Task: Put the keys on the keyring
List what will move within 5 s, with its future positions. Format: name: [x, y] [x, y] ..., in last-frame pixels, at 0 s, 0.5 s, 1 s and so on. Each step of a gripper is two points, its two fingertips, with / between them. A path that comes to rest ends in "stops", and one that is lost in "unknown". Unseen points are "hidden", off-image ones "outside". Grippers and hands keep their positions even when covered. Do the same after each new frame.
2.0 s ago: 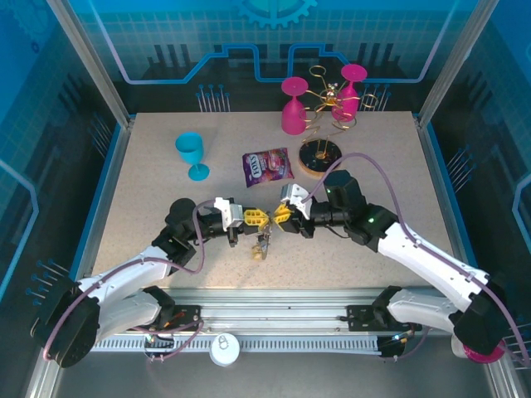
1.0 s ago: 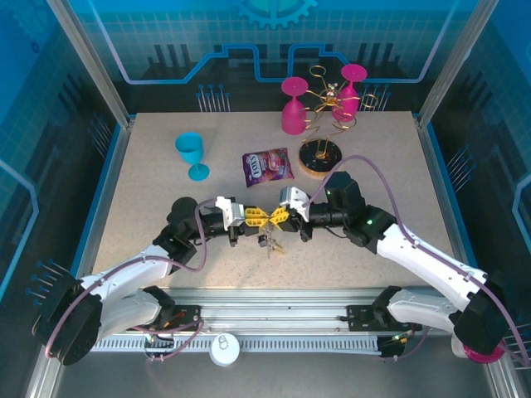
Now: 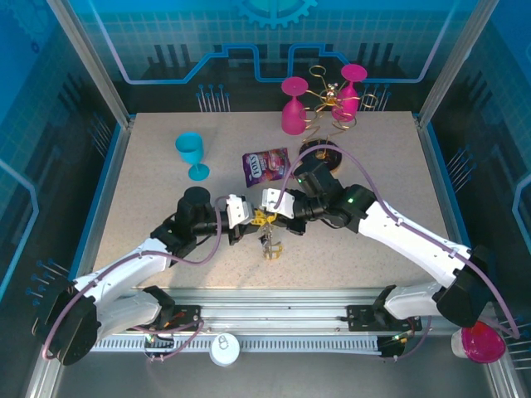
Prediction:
robot's right gripper: [269, 219]/[269, 218] [276, 222]/[279, 213] [274, 220]/[274, 216] [275, 217]/[275, 217] [273, 222]/[275, 217] [272, 220]/[273, 213] [270, 218]/[270, 218] [272, 220]/[272, 220] [277, 222]/[278, 211] [274, 227]/[275, 219] [273, 223]/[273, 222]

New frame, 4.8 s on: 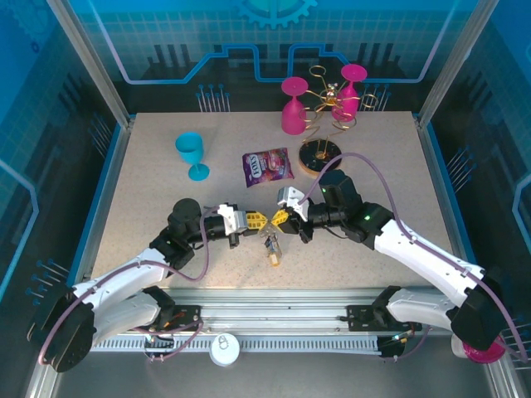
robot's right gripper: [274, 222]/[274, 222] [270, 226]/[271, 218] [278, 227]/[280, 217] [272, 225]/[274, 218] [272, 221]/[272, 220] [271, 220]/[271, 220] [269, 224]/[270, 215] [273, 222]/[275, 216] [274, 223]/[274, 223] [272, 226]/[274, 215] [276, 235]/[280, 219]

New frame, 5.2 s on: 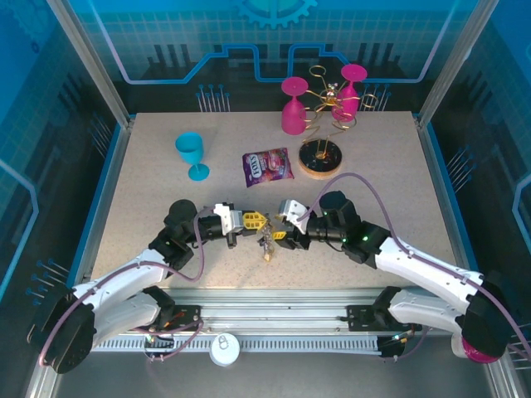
large metal keyring with tagged keys: [267, 237] [265, 235] [271, 234] [274, 233] [265, 230] [231, 226] [254, 232] [265, 235] stops
robot's left gripper: [266, 220]/[266, 220] [266, 219]/[266, 219] [265, 217]/[265, 218] [266, 209]/[269, 223] [245, 181]/[262, 213] [173, 173]/[203, 171] [175, 181]/[204, 173] [203, 171]/[232, 171] [201, 181]/[228, 175] [213, 198]/[235, 191] [231, 211]/[247, 206]
robot's right gripper: [272, 234]/[277, 218] [271, 225]/[271, 223] [276, 217]/[276, 216] [278, 213]/[278, 213] [280, 211]/[280, 211] [239, 208]/[239, 207] [283, 225]/[283, 225] [312, 241]/[314, 232] [298, 218]/[308, 207] [282, 214]/[292, 209] [292, 217]/[302, 212]

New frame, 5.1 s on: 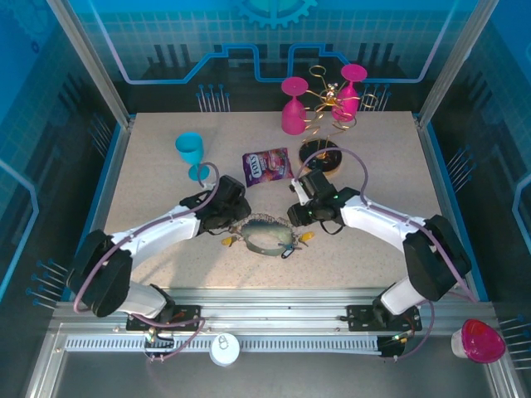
large metal keyring with tagged keys: [267, 235] [267, 235] [267, 235] [267, 235] [267, 235] [267, 235] [266, 231] [264, 215] [261, 220] [268, 235] [270, 235]
robot's left gripper: [232, 215]/[244, 209] [234, 225]/[243, 218] [241, 225]/[247, 220] [244, 224]/[248, 221] [246, 223]/[248, 221] [246, 223]/[248, 221] [247, 215]/[247, 215] [258, 195]/[258, 195] [263, 206]/[263, 206] [267, 219]/[267, 219] [271, 220]/[271, 220]
robot's right gripper: [293, 216]/[303, 212] [296, 217]/[305, 214] [297, 216]/[306, 213] [301, 218]/[310, 216] [302, 218]/[311, 215] [303, 218]/[312, 215] [306, 216]/[314, 213] [316, 202]/[323, 200] [307, 198]/[311, 194] [284, 225]/[285, 217] [277, 223]/[278, 215]

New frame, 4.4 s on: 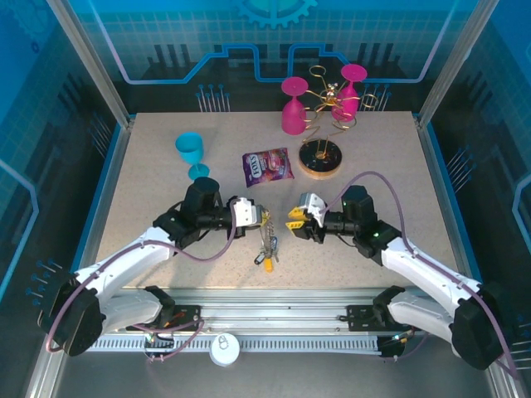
robot's right gripper: [287, 224]/[289, 216] [277, 223]/[278, 215] [275, 223]/[276, 217] [275, 220]/[275, 219] [274, 219]/[274, 218] [274, 218]/[274, 217] [278, 223]/[279, 215] [274, 221]/[275, 218] [275, 214]/[275, 214] [274, 215]/[274, 215] [277, 219]/[277, 213]

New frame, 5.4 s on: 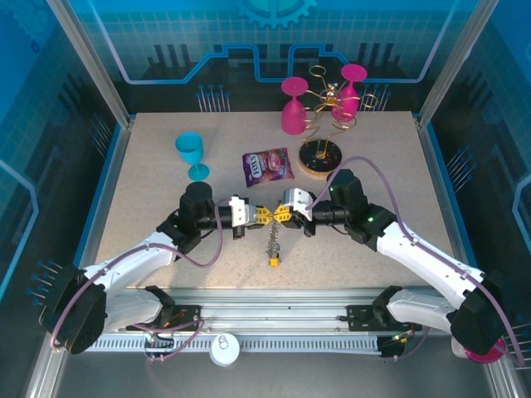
robot's right gripper: [275, 217]/[276, 215] [277, 216]/[277, 215] [276, 216]/[276, 216] [282, 217]/[283, 209] [281, 216]/[282, 208] [278, 216]/[278, 213] [276, 213]/[276, 213] [275, 219]/[275, 219] [285, 216]/[285, 207] [279, 217]/[279, 209] [278, 214]/[278, 213]

